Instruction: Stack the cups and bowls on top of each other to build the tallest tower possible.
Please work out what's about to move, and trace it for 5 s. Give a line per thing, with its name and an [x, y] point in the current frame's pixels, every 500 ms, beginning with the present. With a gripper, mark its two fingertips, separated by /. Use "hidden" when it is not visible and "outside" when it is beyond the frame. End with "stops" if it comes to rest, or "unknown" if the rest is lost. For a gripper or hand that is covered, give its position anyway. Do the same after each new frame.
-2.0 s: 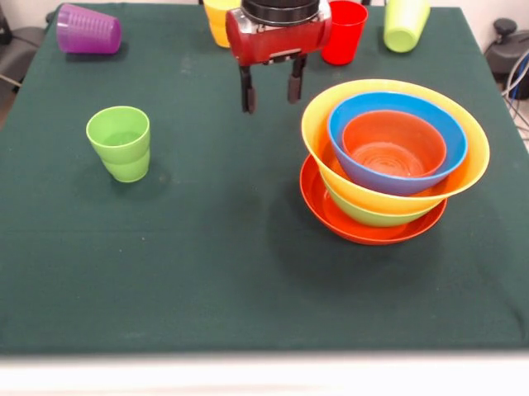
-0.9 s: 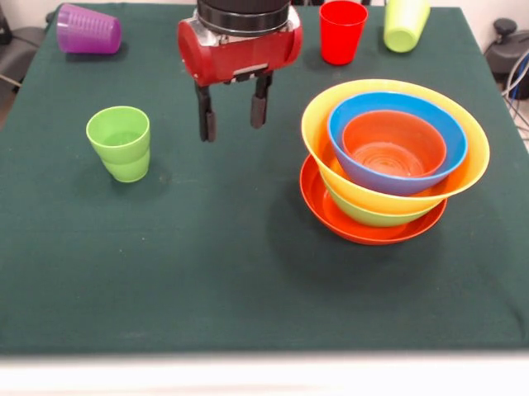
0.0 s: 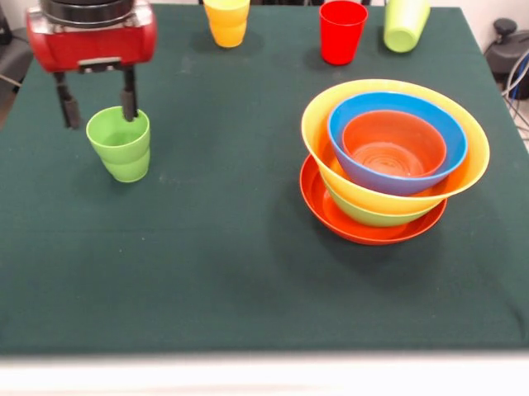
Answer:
green plastic cup: [120, 143] [120, 143] [119, 142] [118, 141] [118, 137] [118, 135] [118, 134] [118, 134] [118, 134] [120, 131] [134, 121]
gripper: [128, 120]/[87, 126] [115, 125]/[78, 131] [138, 137]/[104, 144] [138, 169]/[138, 169] [143, 174]/[143, 174] [165, 170]/[133, 178] [171, 155]/[137, 164] [166, 120]/[131, 129] [139, 99]/[106, 105] [122, 112]/[91, 118] [139, 127]/[119, 132]

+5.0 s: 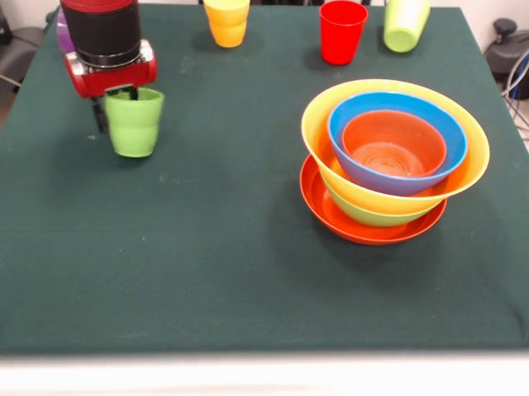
green plastic cup: [134, 121] [150, 121] [226, 100] [343, 60] [384, 35] [359, 17] [376, 3] [405, 2] [426, 15] [430, 38] [420, 69]
gripper: [138, 128]/[122, 132] [139, 136]/[139, 136] [224, 111]/[224, 111] [350, 68]/[350, 68] [363, 48]/[363, 48] [334, 28]/[334, 28] outside outside [403, 28]/[403, 28] [400, 66]/[400, 66] [396, 82]/[396, 82]

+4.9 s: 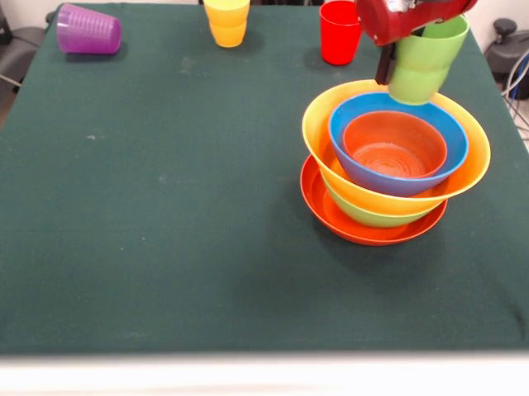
green plastic cup: [427, 56] [390, 120] [385, 143] [386, 147] stops
gripper: [398, 78]/[398, 78] [410, 78]/[378, 92] [411, 83]/[379, 97] [412, 83]/[380, 97] [424, 103]/[391, 117] [425, 127]/[393, 141] [406, 140]/[402, 142] [404, 146]/[404, 146] [404, 147]/[404, 147] [416, 140]/[385, 153] [411, 138]/[381, 151]

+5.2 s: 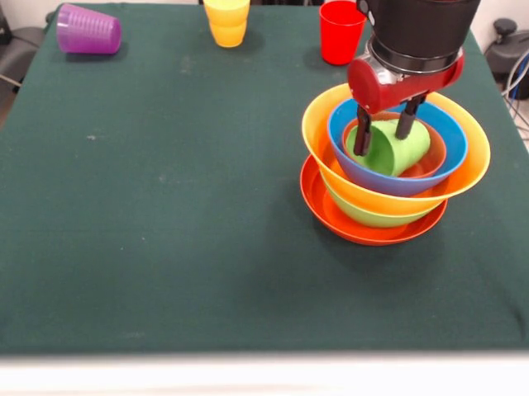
gripper: [404, 138]/[374, 150] [390, 136]/[359, 148] [361, 140]/[361, 140] [355, 135]/[355, 135] [362, 125]/[362, 125] [386, 103]/[386, 103] [390, 95]/[390, 95] [389, 77]/[389, 77] outside outside outside

